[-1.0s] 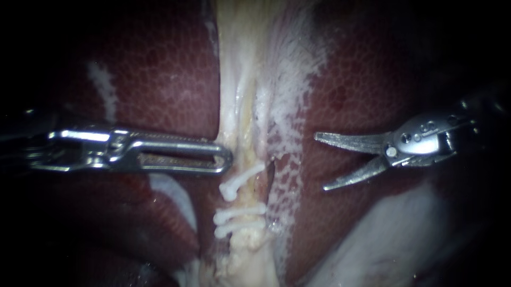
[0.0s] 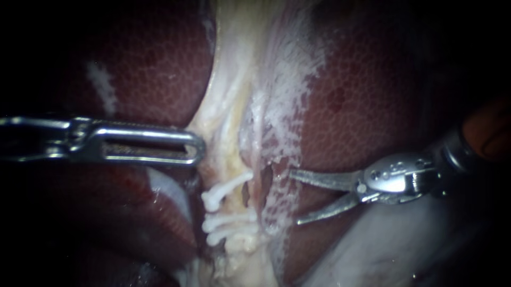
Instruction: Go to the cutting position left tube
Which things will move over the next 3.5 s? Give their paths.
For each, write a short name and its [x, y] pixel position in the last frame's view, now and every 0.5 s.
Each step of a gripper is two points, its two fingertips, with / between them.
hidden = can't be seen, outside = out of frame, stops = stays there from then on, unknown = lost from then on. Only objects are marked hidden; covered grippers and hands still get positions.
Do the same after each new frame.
pale tube with white clips: [232, 181] [228, 181] [224, 180] [222, 180] [221, 181] [219, 181] [222, 180] [223, 180]
left gripper: [205, 147]/[200, 154] [201, 146]/[196, 152] [196, 144]/[192, 151] [193, 143]/[189, 150] [194, 144]/[190, 150] stops
right gripper: [288, 173]/[297, 222] [266, 179]/[275, 227] [244, 186]/[253, 232] [232, 190]/[237, 234] [227, 195]/[224, 238] [213, 204]/[206, 247] [207, 204]/[198, 239] [204, 208]/[196, 233]

